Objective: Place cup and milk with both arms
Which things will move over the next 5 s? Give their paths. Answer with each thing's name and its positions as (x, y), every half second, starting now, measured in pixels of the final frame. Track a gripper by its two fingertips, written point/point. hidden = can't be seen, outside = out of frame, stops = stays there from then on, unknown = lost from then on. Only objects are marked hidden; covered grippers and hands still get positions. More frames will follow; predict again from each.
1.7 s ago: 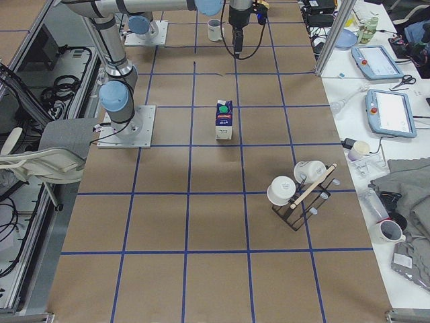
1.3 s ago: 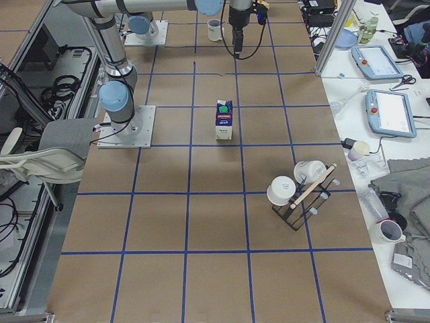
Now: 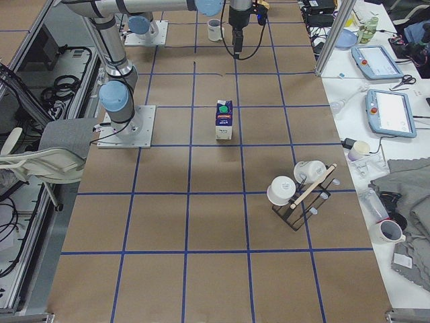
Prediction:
white mug: (215, 30) (215, 30) (215, 30) (215, 30) (215, 30) (215, 30) (215, 30) (218, 30) (225, 35) (232, 46) (240, 56)
robot's left gripper: outside outside outside outside/(226, 1) (219, 8)/(219, 16) (216, 15)/(216, 23) (215, 21)/(216, 26) (217, 25)/(217, 25) (227, 24)/(227, 25) (238, 36)/(238, 37) (243, 48)/(243, 49)

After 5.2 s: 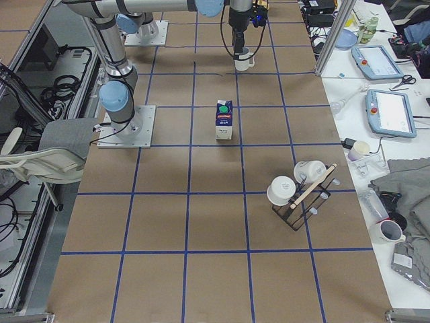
blue and white milk carton: (224, 120) (224, 120) (224, 120) (224, 120) (224, 120) (224, 120) (223, 120) (223, 119) (227, 117) (232, 114) (246, 100)
robot's left gripper: (241, 52)/(242, 52) (239, 54)/(240, 56) (242, 42)/(243, 47) (241, 8)/(242, 15) outside outside stops
robot's right gripper: (235, 47)/(236, 59) (235, 47)/(236, 59) (236, 50)/(236, 63) (234, 74)/(232, 88) (229, 94)/(227, 109) (227, 99)/(225, 114) (226, 102)/(224, 115) (225, 104)/(224, 114) (224, 106)/(223, 113) (230, 101)/(229, 109) (249, 86)/(249, 93)

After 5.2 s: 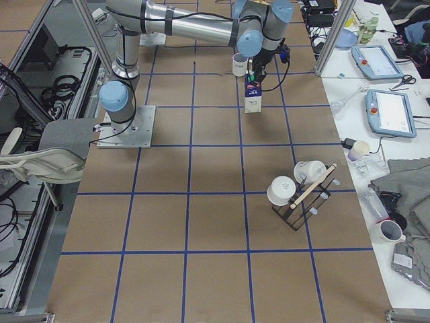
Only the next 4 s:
blue and white milk carton: (253, 94) (248, 85) (244, 77) (240, 70) stops
robot's right gripper: (252, 79)/(253, 86) (248, 63)/(249, 69) (242, 56)/(243, 62) (240, 55)/(241, 61) (240, 51)/(242, 62) (241, 40)/(243, 52) (235, 30)/(235, 41) (226, 38)/(226, 50) (226, 40)/(226, 52)

